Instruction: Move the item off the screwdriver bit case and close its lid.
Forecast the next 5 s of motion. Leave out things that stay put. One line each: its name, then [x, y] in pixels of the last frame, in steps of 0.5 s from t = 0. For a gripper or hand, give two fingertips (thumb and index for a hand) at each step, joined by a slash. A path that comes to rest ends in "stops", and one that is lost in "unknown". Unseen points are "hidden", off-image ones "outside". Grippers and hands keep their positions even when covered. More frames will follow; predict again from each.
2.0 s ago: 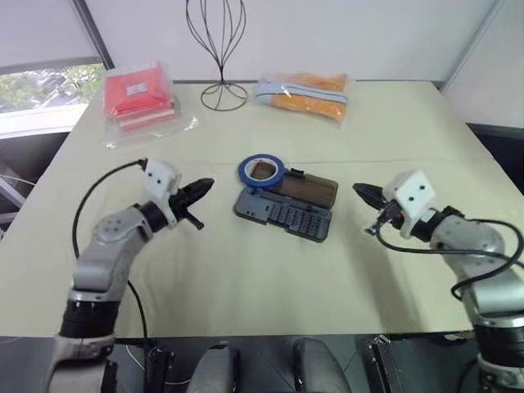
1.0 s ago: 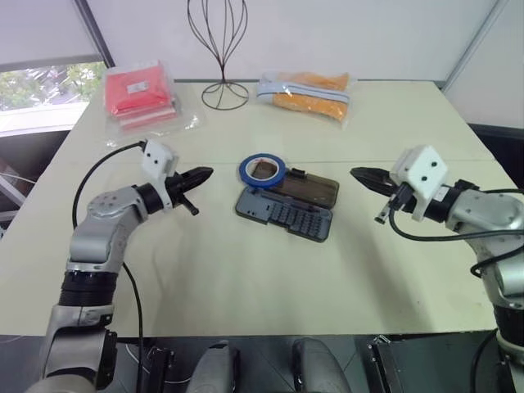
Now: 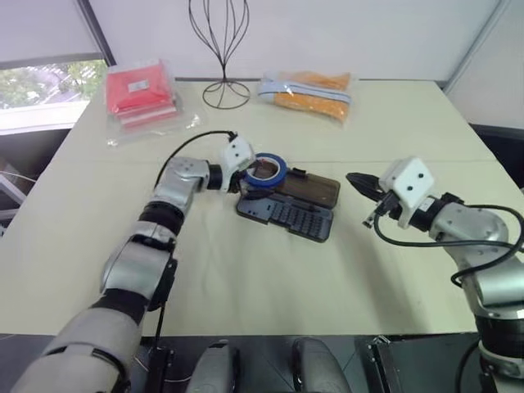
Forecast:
blue tape roll: [263, 170] [263, 170] [262, 170] [210, 131] [138, 173] [79, 220] stops
screwdriver bit case with tinted lid: [287, 201] [287, 201] [287, 201] [287, 201] [287, 201] [287, 201] [287, 201] [287, 201] [287, 201] [287, 201] [296, 222]
left gripper: [263, 163]/[274, 192] [273, 170]/[281, 189] [273, 175]/[276, 180] [223, 133]/[225, 138] [147, 172]/[151, 174] [86, 215]/[92, 216] [117, 157]/[166, 156] [227, 159]/[250, 179] [225, 164]/[247, 184] [224, 164]/[246, 185] [231, 177]/[247, 202]
right gripper: [346, 177]/[346, 174] [346, 176]/[347, 174] [347, 176]/[348, 174] [338, 181]/[339, 179] [326, 185]/[327, 182] [315, 186]/[316, 183] [319, 191]/[324, 180] [314, 179]/[341, 157] [318, 194]/[334, 188] [326, 192]/[328, 192] [321, 191]/[323, 192]

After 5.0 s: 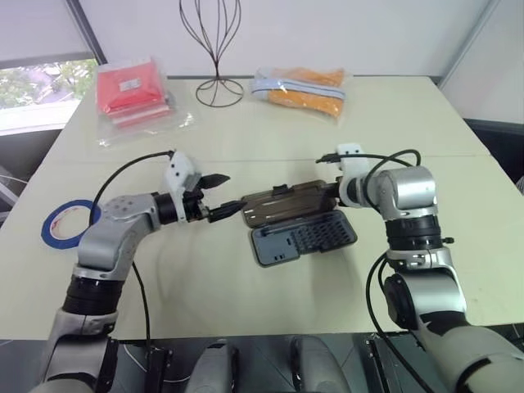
screwdriver bit case with tinted lid: [296, 222] [289, 233] [286, 243] [285, 252] [287, 255] [289, 258] [290, 265] stops
left gripper: [231, 177]/[247, 202] [241, 194]/[245, 200] [243, 196]/[243, 199] [243, 195]/[243, 197] [244, 194]/[244, 197] [244, 194]/[244, 196] [244, 194]/[244, 196] [247, 210]/[247, 212] [257, 280]/[256, 283] [267, 290]/[266, 293] [270, 289]/[269, 292]
right gripper: [321, 191]/[323, 192] [315, 200]/[318, 201] [312, 208]/[315, 209] [313, 215]/[315, 216] [318, 219]/[320, 221] [322, 224]/[324, 226] [321, 229]/[326, 232] [309, 223]/[331, 228] [303, 194]/[334, 177] [299, 214]/[318, 186] [296, 225]/[305, 192]

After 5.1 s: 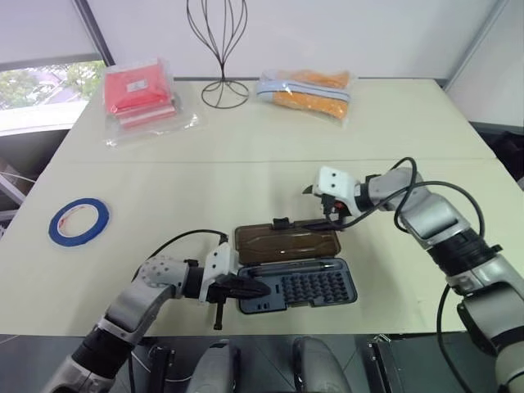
screwdriver bit case with tinted lid: [294, 266] [293, 266] [291, 263] [290, 261] [289, 257] [288, 258] [289, 259] [292, 266] [295, 276] stops
left gripper: [271, 289]/[270, 291] [269, 288]/[269, 291] [261, 285]/[260, 287] [235, 269]/[234, 271] [214, 212]/[214, 214] [240, 222]/[240, 225] [257, 226]/[257, 229] [268, 234]/[267, 237] [276, 252]/[275, 254] [272, 266]/[270, 269] [276, 231]/[275, 233]
right gripper: [296, 227]/[302, 193] [296, 228]/[300, 202] [297, 222]/[296, 218] [294, 221]/[293, 217] [294, 216]/[294, 212] [293, 215]/[292, 211] [302, 219]/[304, 200] [344, 223]/[354, 182] [381, 224]/[397, 182] [362, 226]/[378, 184] [321, 263]/[327, 247]

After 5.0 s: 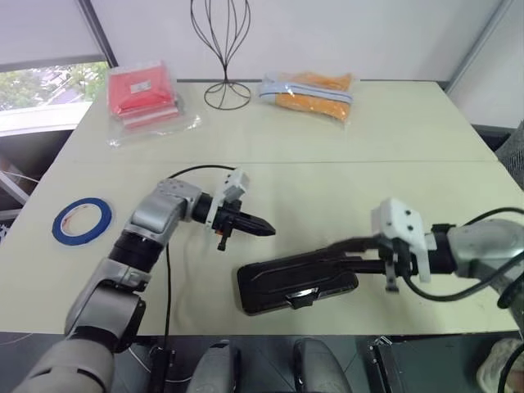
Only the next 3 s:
left gripper: [276, 231]/[275, 233] [297, 230]/[296, 233] [300, 245]/[299, 247] [296, 253]/[295, 256] [293, 253]/[291, 255] [291, 250]/[290, 252] [278, 233]/[278, 236]
right gripper: [321, 263]/[327, 247] [309, 323]/[309, 320] [291, 310]/[291, 307] [289, 304]/[289, 301] [293, 300]/[293, 296] [301, 296]/[301, 292] [324, 280]/[324, 277]
human hand: outside [505, 109]/[508, 124] [501, 113]/[496, 124] [505, 126]/[504, 136] [495, 136]/[494, 141] [477, 130]/[472, 130] [461, 125]/[453, 121]

